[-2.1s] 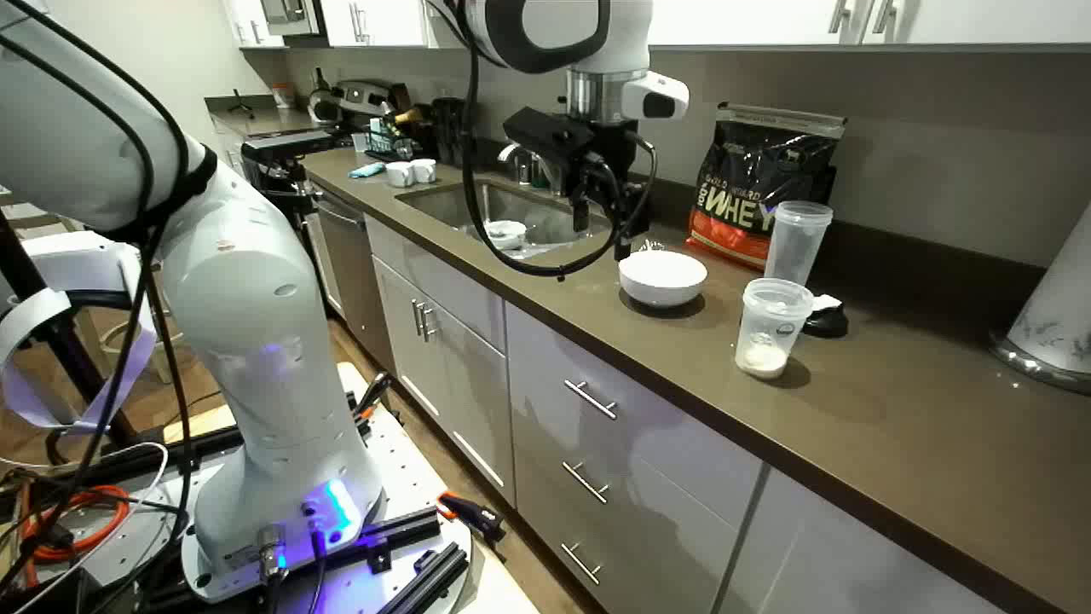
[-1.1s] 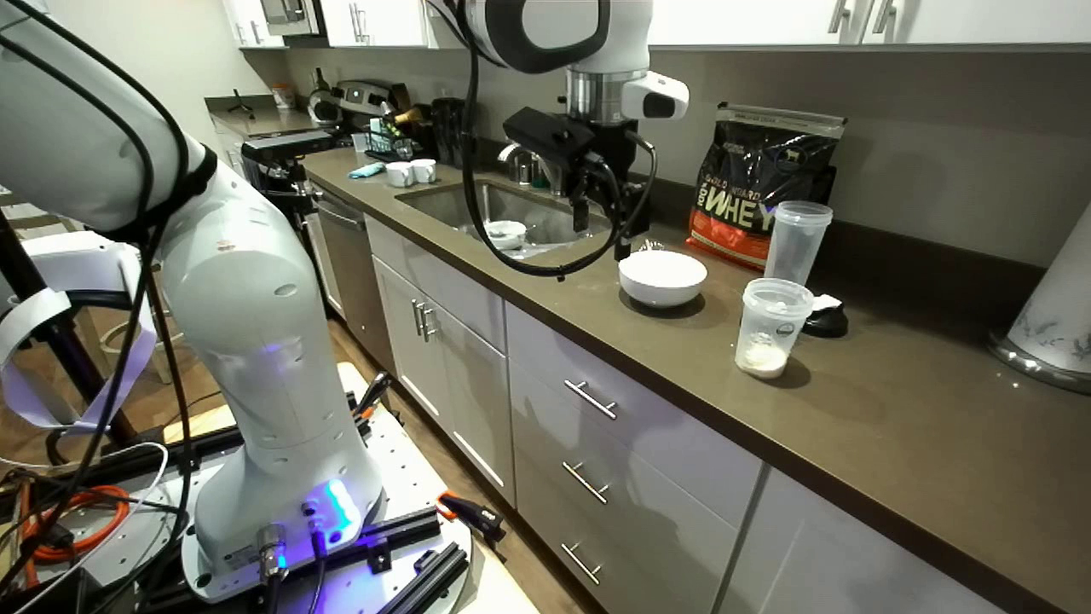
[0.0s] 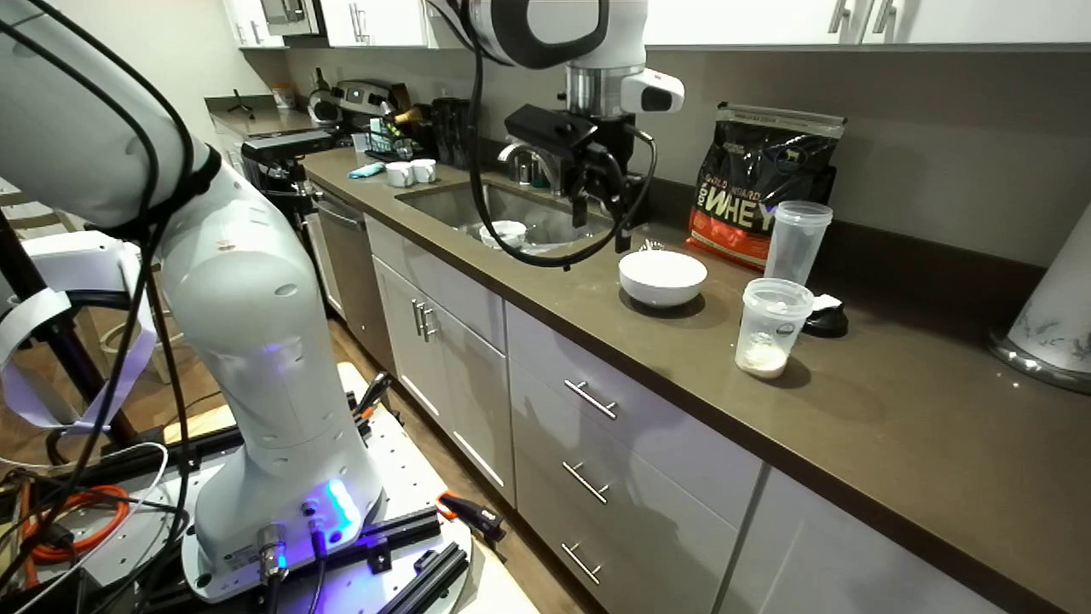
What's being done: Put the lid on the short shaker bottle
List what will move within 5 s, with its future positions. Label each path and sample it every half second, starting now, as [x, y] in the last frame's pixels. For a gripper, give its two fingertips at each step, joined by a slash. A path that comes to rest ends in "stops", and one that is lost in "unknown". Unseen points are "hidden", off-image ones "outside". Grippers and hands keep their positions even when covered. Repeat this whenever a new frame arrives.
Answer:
gripper: [621, 251]/[582, 228] [650, 241]/[610, 223] [687, 245]/[649, 227] [710, 247]/[677, 229] [713, 247]/[680, 230] [728, 253]/[698, 235] [755, 276]/[728, 261] [769, 293]/[744, 280] [778, 300]/[753, 289] [772, 299]/[748, 289] [766, 299]/[742, 289]

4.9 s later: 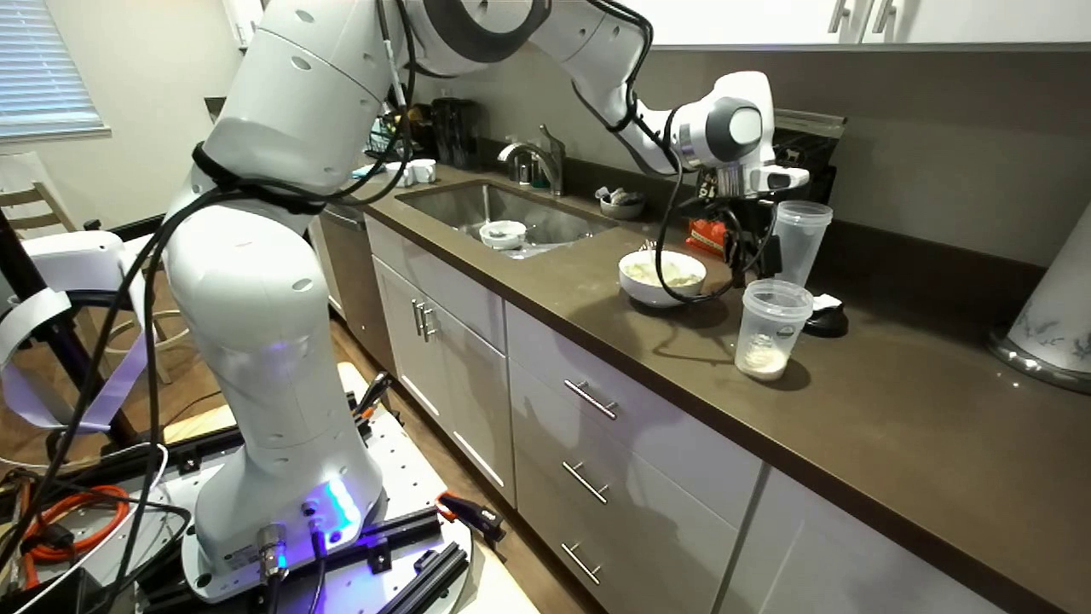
gripper: [765, 299]/[741, 289] [772, 301]/[748, 291] [778, 305]/[757, 296] [771, 310]/[753, 301] [769, 311]/[752, 301] [768, 313]/[754, 304] stops

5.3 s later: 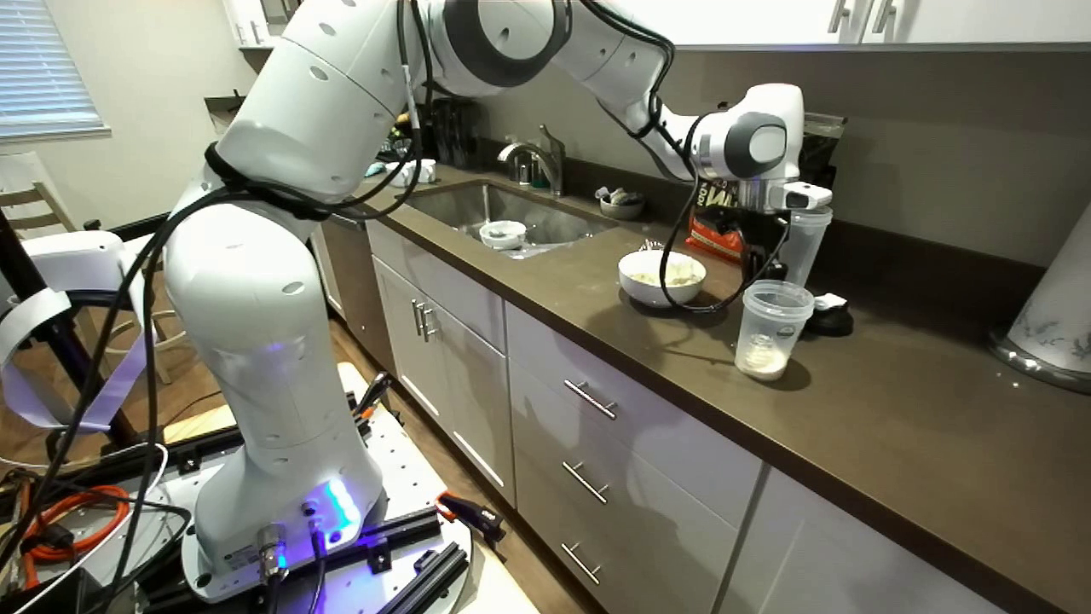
black shaker lid with white cap: [774, 300] [768, 298] [761, 296] [755, 292] [754, 273] [753, 254] [774, 235] [790, 224] [791, 232] [788, 259] [791, 276]
gripper: [763, 316]/[756, 309] [758, 312]/[751, 306] [755, 302]/[747, 295] [742, 291]/[735, 284] [731, 279]/[724, 272] [740, 251]/[732, 244] [758, 233]/[749, 226] [774, 222]/[765, 215] [774, 228]/[764, 221] [774, 252]/[764, 245] [777, 267]/[766, 261]

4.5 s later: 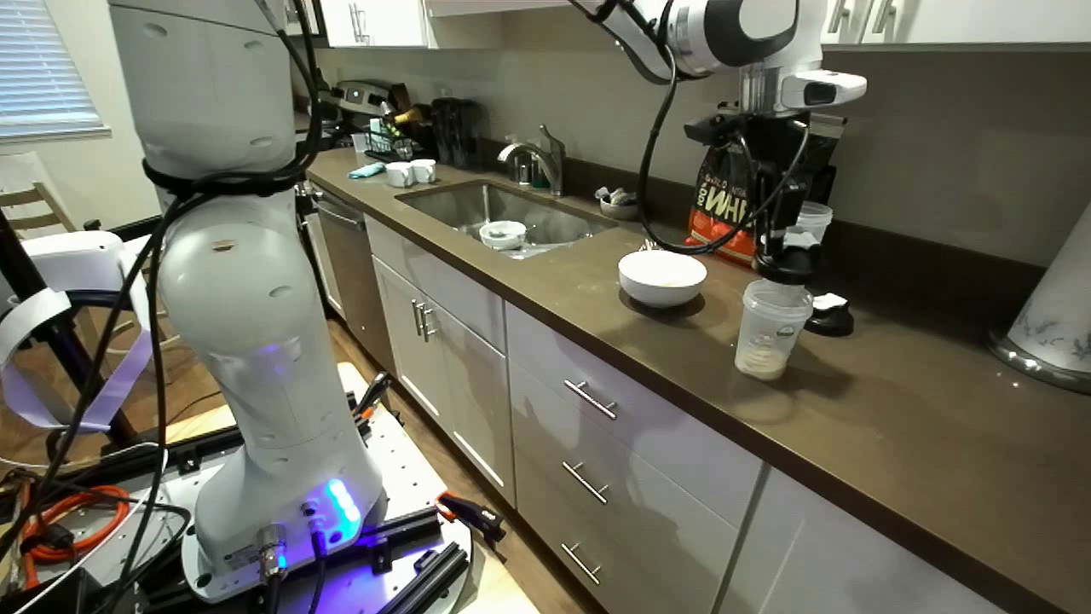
black shaker lid with white cap: [788, 261] [791, 277] [790, 281] [790, 285] [791, 285] [791, 285] [789, 286] [787, 286] stops
gripper: [774, 254]/[764, 247] [777, 268]/[767, 261] [777, 272]/[767, 265] [776, 277]/[766, 270] [777, 278]/[766, 271] [778, 276]/[768, 270] [778, 275]/[767, 269] [773, 277]/[763, 271] stops

